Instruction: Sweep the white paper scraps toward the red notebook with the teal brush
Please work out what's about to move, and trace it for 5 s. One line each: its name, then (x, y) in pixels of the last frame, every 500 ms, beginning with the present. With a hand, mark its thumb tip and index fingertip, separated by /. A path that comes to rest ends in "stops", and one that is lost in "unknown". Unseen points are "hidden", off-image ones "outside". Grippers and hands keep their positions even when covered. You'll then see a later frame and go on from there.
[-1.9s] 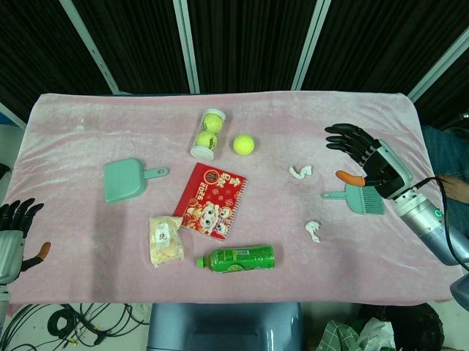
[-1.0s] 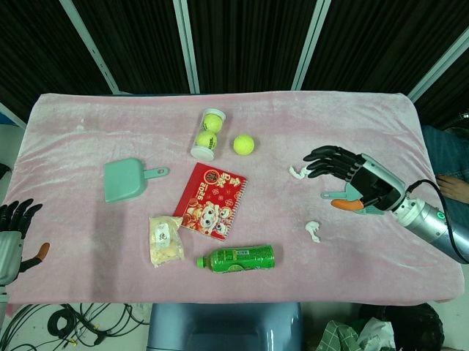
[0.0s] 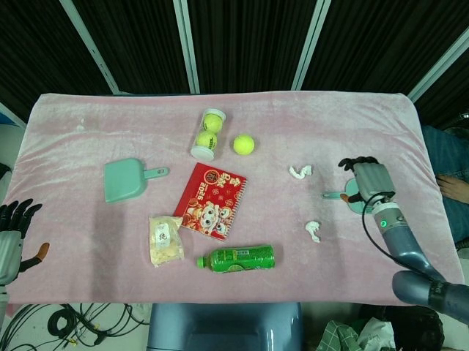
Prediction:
teal hand brush: (356, 196) (356, 196) (356, 196) (356, 196) (356, 196) (355, 197) (348, 199) (335, 208) (318, 221) (304, 219) (285, 193)
crumpled white paper scrap: (313, 231) (313, 231) (313, 231) (313, 231) (313, 231) (313, 231) (313, 231) (313, 231) (313, 231) hidden (284, 214)
right robot hand: (341, 195)/(339, 165) (325, 199)/(325, 179) (329, 198)/(330, 183) (331, 202)/(331, 187) (329, 201)/(330, 189) (329, 200)/(330, 191) (323, 201)/(324, 192) (312, 208)/(314, 198) (298, 214)/(300, 206) (284, 209)/(287, 201) (273, 177)/(277, 171)

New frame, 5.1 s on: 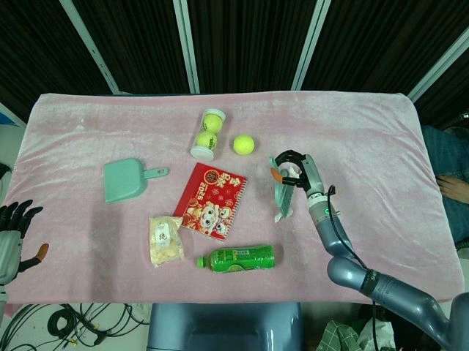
teal hand brush: (281, 187) (305, 174) (325, 165) (310, 166) (297, 173) (269, 188) (274, 182) (286, 193) (263, 200) (252, 189) (296, 174)
curved white paper scrap: (300, 172) (300, 172) (300, 172) (300, 172) hidden hidden (266, 188) (266, 188) (255, 188) (248, 189) (248, 189)
crumpled white paper scrap: (284, 214) (281, 211) (281, 211) (281, 211) (280, 211) (274, 211) (263, 214) (264, 213) hidden (246, 210) (246, 210)
right robot hand: (271, 169)/(276, 164) (290, 160)/(294, 153) (305, 159)/(307, 152) (295, 164)/(297, 156) (282, 171)/(283, 162) (257, 187)/(257, 177) (266, 180)/(267, 171) (272, 192)/(272, 183) (251, 197)/(250, 188) (244, 183)/(245, 174) (283, 172)/(284, 163)

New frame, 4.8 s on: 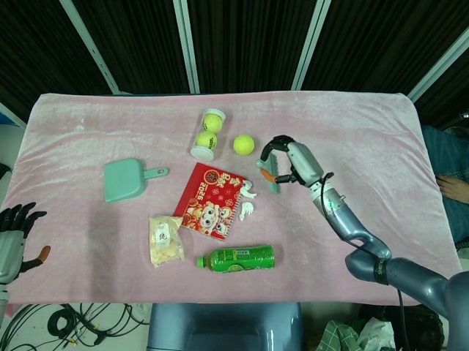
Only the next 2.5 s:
teal hand brush: (270, 172) (336, 177) (331, 187) (327, 194) stops
right robot hand: (261, 170)/(262, 160) (316, 176)/(317, 167) (310, 190)/(310, 181) (312, 196)/(311, 173) (343, 210)/(345, 165) (376, 235)/(384, 189)

